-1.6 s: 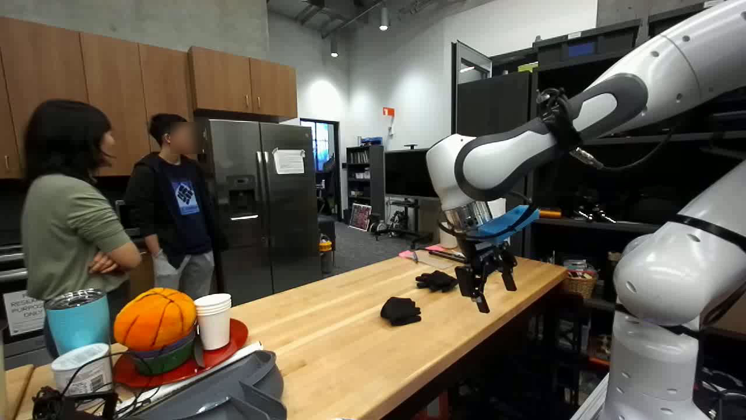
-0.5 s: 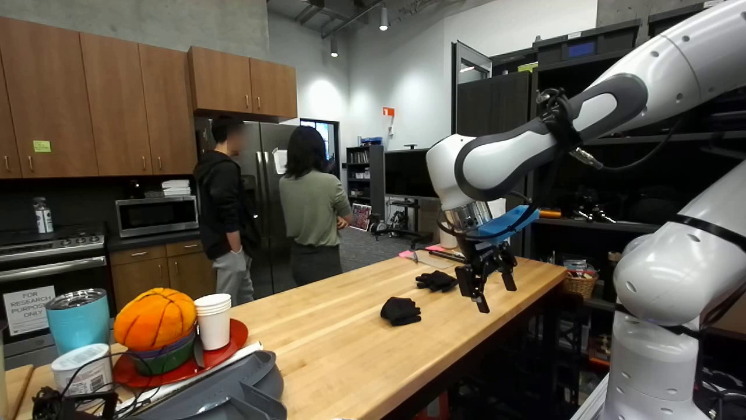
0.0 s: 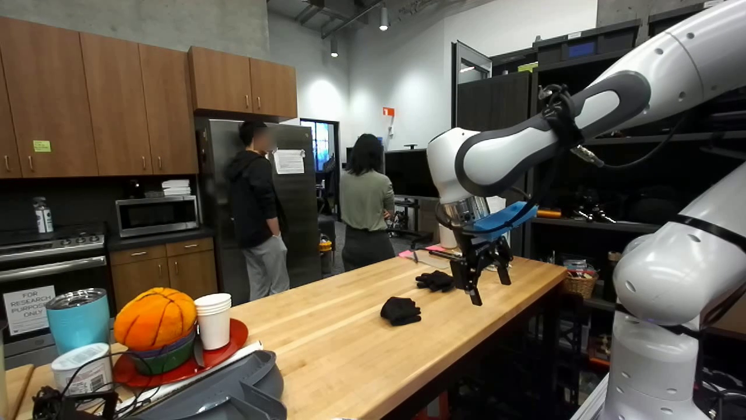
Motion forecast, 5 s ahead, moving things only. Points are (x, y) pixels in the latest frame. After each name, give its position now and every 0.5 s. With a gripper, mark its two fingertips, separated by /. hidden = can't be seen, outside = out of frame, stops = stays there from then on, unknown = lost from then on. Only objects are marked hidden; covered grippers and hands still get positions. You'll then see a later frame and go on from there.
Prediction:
gripper: (504, 287)/(478, 306) (488, 261)/(458, 274) (481, 244)/(449, 251) (477, 243)/(444, 250) (477, 243)/(444, 249) (477, 243)/(444, 249) (477, 243)/(444, 249) (477, 243)/(444, 249) (458, 238)/(424, 240) (436, 235)/(403, 235) (422, 241)/(390, 241)

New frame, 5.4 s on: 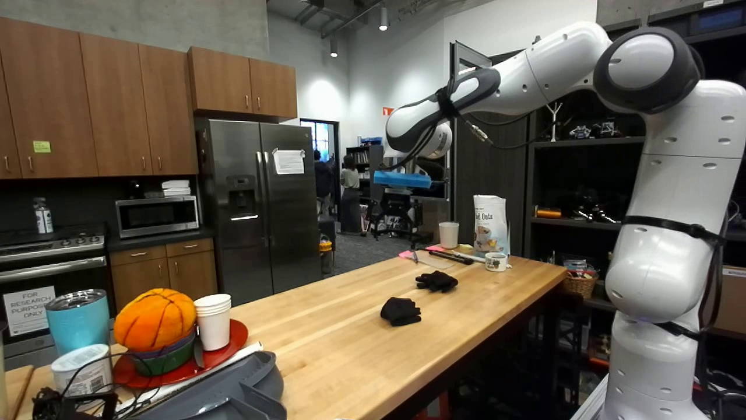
gripper: (408, 243)/(377, 240) (405, 252)/(374, 248) (409, 265)/(378, 262) (414, 275)/(384, 273) stops

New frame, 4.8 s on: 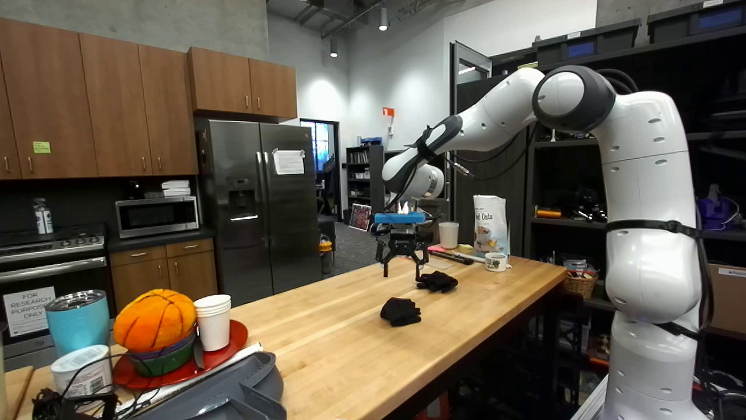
gripper: (416, 280)/(387, 279) (410, 283)/(383, 278) (401, 292)/(377, 282) (395, 299)/(372, 288) (399, 298)/(376, 288) (405, 298)/(383, 290) (408, 298)/(387, 292) (408, 306)/(390, 302) (401, 311)/(394, 309) (396, 307)/(394, 306) (397, 305)/(391, 304)

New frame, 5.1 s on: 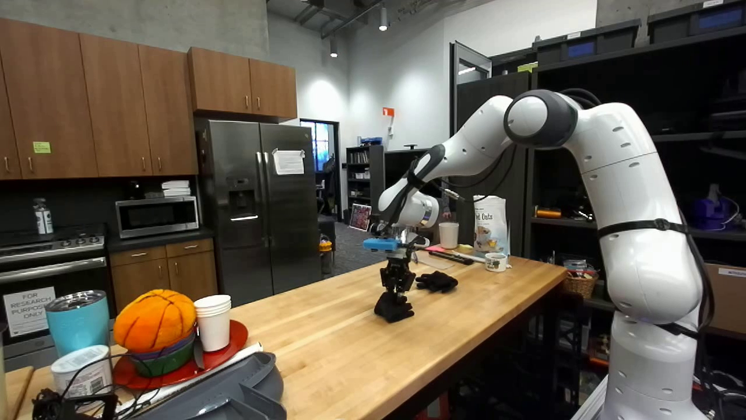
black glove: (393, 308) (393, 308) (393, 308) (393, 308) (393, 308) (396, 310) (400, 312) (401, 306) (411, 285) (421, 276) (430, 274)
gripper: (398, 305)/(390, 303) (402, 303)/(385, 298) (402, 302)/(383, 297) (402, 300)/(382, 294) (404, 300)/(384, 294) (404, 305)/(390, 300) (398, 304)/(396, 304) (398, 300)/(397, 299) (411, 273)/(409, 273) (420, 260)/(417, 260) (426, 259)/(424, 259)

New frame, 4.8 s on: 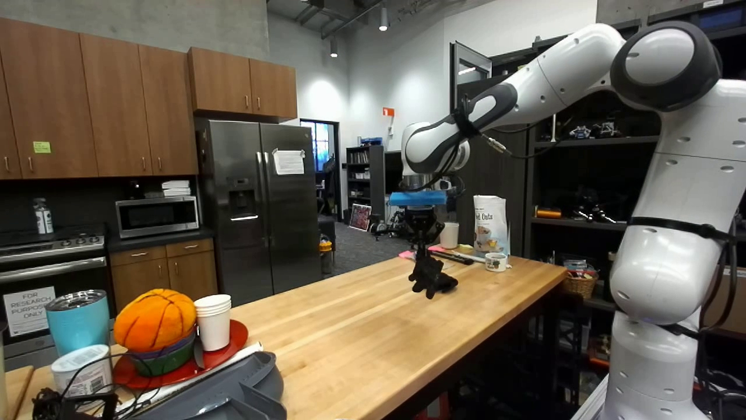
black glove: (427, 274) (436, 275) (443, 275) (437, 276) (430, 276) (423, 288) (418, 303) stops
gripper: (424, 259)/(421, 259) (433, 261)/(430, 261) (441, 257)/(438, 257) (426, 255)/(424, 255) (426, 256)/(424, 256) (430, 258)/(420, 256) (439, 259)/(414, 254) (446, 266)/(416, 262) (449, 269)/(421, 266) (450, 269)/(423, 266) (446, 275)/(421, 272)

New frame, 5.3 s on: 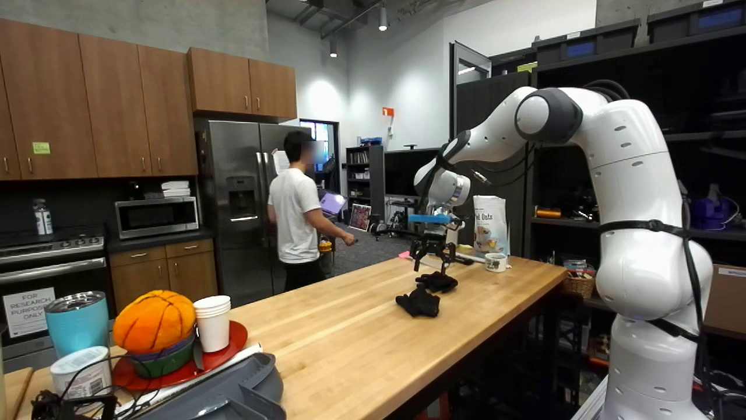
black glove: (418, 303) (418, 303) (418, 303) (418, 303) (418, 303) (418, 303) (418, 303) (418, 302) (418, 292) (419, 279) (421, 278)
gripper: (442, 276)/(417, 272) (433, 271)/(409, 267) (428, 275)/(404, 272) (422, 282)/(396, 280) (419, 286)/(393, 285) (424, 291)/(397, 290) (429, 295)/(406, 295) (422, 294)/(416, 294) (418, 280)/(417, 280) (421, 263)/(419, 263) (422, 260)/(420, 260)

